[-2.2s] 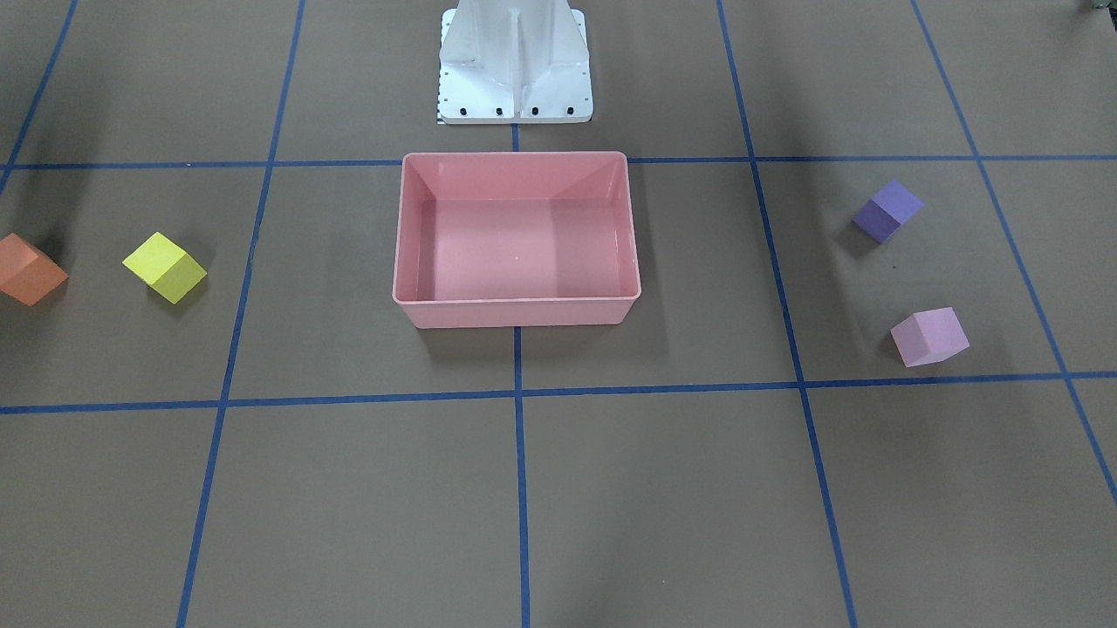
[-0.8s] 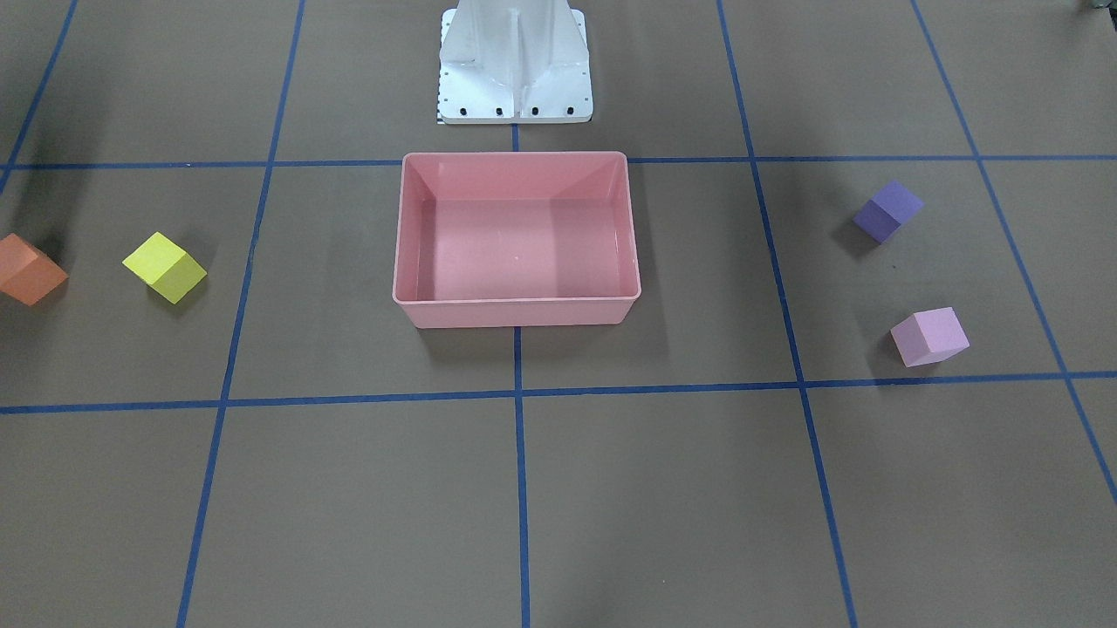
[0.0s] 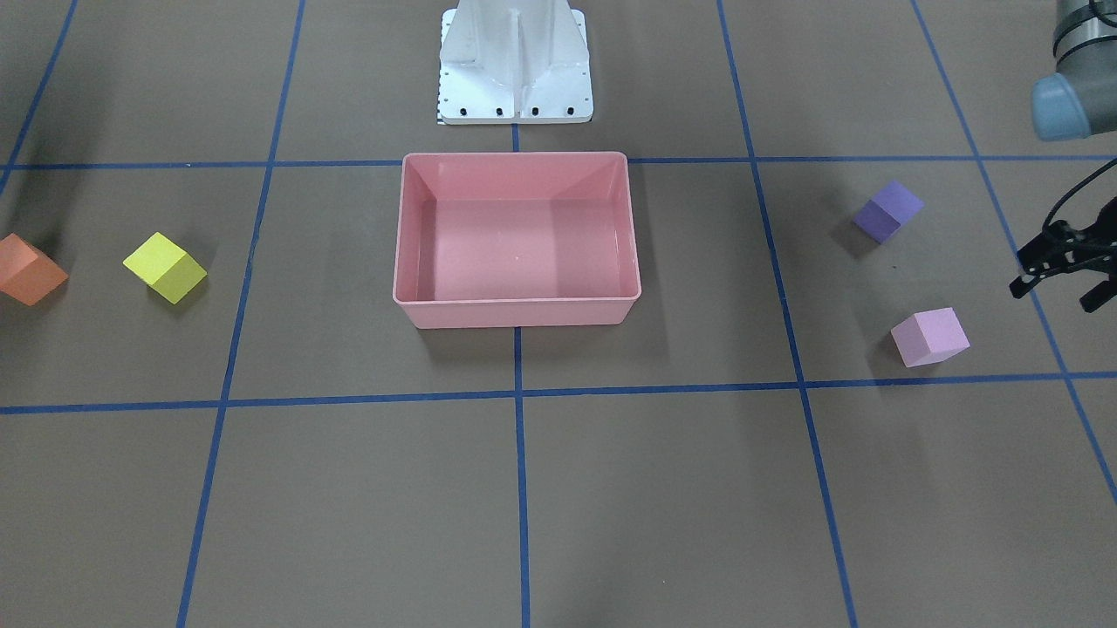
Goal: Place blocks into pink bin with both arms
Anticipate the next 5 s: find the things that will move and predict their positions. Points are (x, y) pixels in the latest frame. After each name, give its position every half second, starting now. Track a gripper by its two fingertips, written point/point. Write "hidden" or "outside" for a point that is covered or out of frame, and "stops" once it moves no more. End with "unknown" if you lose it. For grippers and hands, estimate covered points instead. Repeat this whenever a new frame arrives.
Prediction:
light pink block: (930, 337) (929, 337) (928, 338) (919, 336) (880, 325) (778, 290) (663, 256) (627, 265) (591, 274) (576, 277) (576, 277)
robot's left gripper: (1083, 306)/(1017, 292) (983, 338)/(922, 335) (961, 341)/(902, 338) (948, 343)/(897, 340) (913, 337)/(873, 333) (822, 295)/(776, 291) (642, 245)/(602, 242) (588, 227)/(546, 224) (661, 210)/(590, 196) (719, 228)/(645, 212) (720, 231)/(646, 214)
robot's right gripper: outside outside outside outside outside outside outside outside outside (78, 242)/(4, 270) (157, 240)/(92, 271)

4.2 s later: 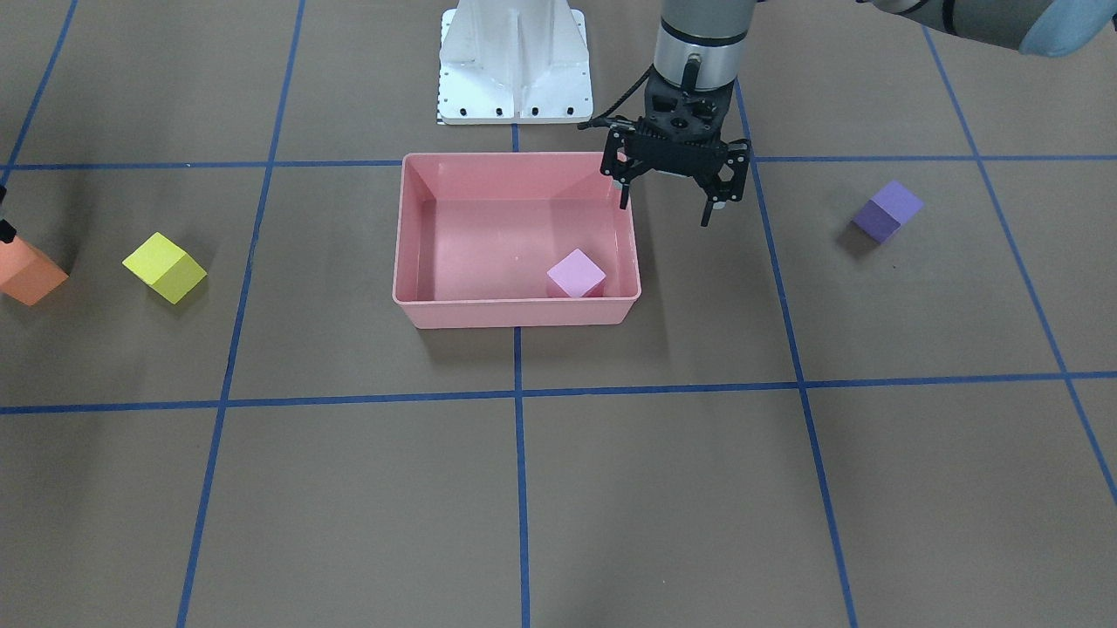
yellow block: (164, 267) (164, 267) (164, 267) (165, 267) (166, 268) (167, 269) (244, 235) (326, 199) (411, 200) (501, 252) (525, 275)
robot's left gripper: (699, 221)/(627, 205) (720, 230)/(647, 213) (719, 231)/(645, 214) (718, 232)/(645, 214) (719, 232)/(645, 215) (751, 242)/(675, 223) (905, 268)/(824, 243) (969, 274)/(899, 245) (984, 269)/(920, 239) (980, 263)/(920, 232) (938, 247)/(886, 210)
robot's right gripper: (8, 239)/outside (118, 241)/(48, 271) (174, 237)/(111, 268) (182, 243)/(122, 275) (191, 266)/(135, 296) (195, 268)/(154, 288) (230, 259)/(188, 274) (322, 225)/(277, 229) (456, 186)/(409, 180) (516, 190)/(452, 177) (447, 191)/(375, 187)

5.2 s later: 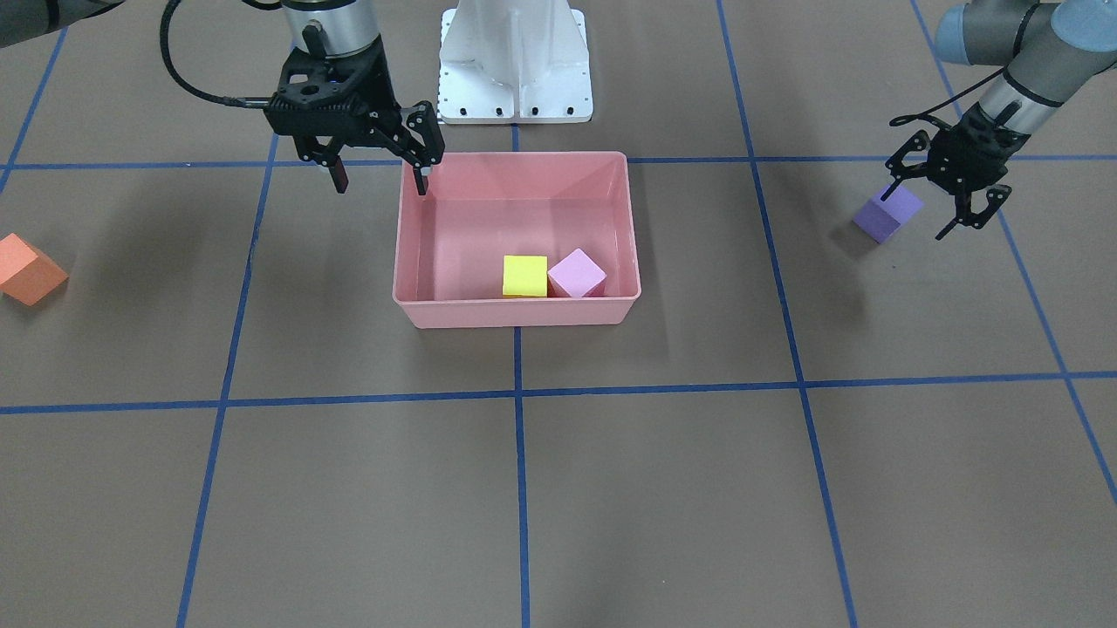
purple block: (887, 211) (885, 210) (884, 208) (871, 208) (845, 208) (818, 208) (735, 206) (651, 211) (579, 220) stops
robot's left gripper: (935, 237)/(885, 201) (923, 221)/(877, 185) (907, 215)/(864, 180) (905, 218)/(864, 184) (886, 220)/(859, 198) (839, 218)/(812, 194) (756, 217)/(722, 194) (664, 202)/(617, 176) (616, 193)/(552, 163) stops
robot's right gripper: (422, 192)/(347, 191) (388, 192)/(311, 193) (387, 192)/(310, 193) (383, 193)/(307, 194) (328, 196)/(245, 202) (155, 231)/(61, 247) (38, 238)/outside (5, 243)/outside outside outside (29, 254)/outside

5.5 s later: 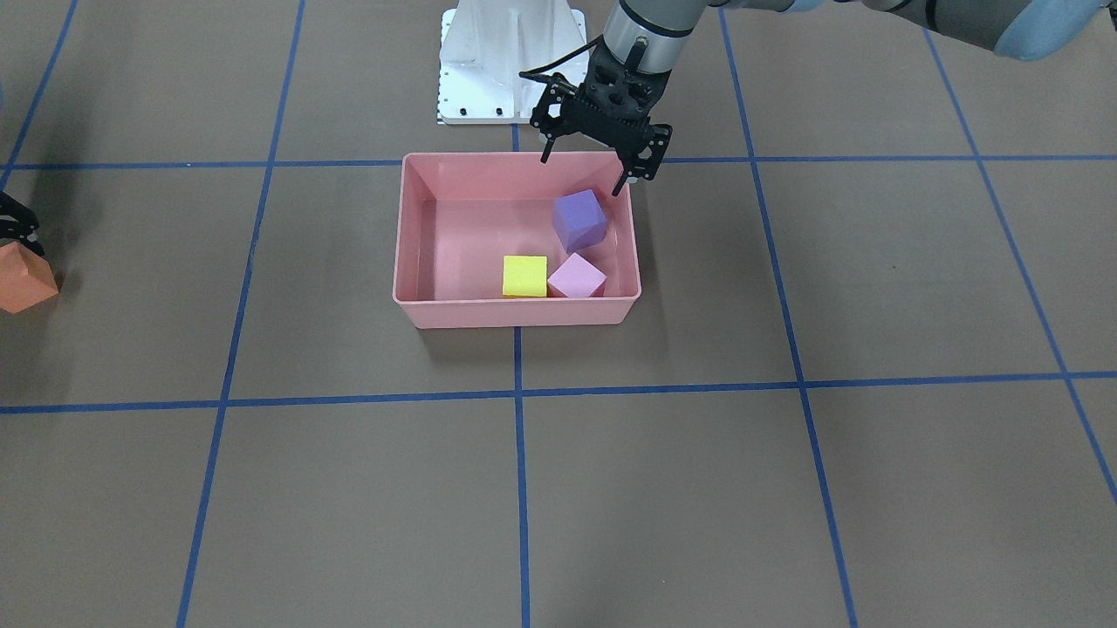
orange block: (19, 277) (30, 278) (41, 279) (97, 270) (204, 252) (358, 210) (397, 228) (426, 251) (443, 265) stops
robot's left gripper: (612, 191)/(548, 160) (613, 191)/(549, 160) (620, 194)/(556, 162) (748, 234)/(682, 199) (951, 261)/(877, 223) (1114, 260)/(1032, 230) outside/(1094, 230) outside/(1115, 217) outside outside outside
robot's right gripper: (39, 254)/outside (49, 253)/outside (52, 264)/(9, 283) (91, 273)/(48, 288) (191, 260)/(148, 269) (384, 209)/(337, 207) (493, 183)/(430, 178) (430, 169)/(351, 163) (190, 205)/(89, 212) outside outside

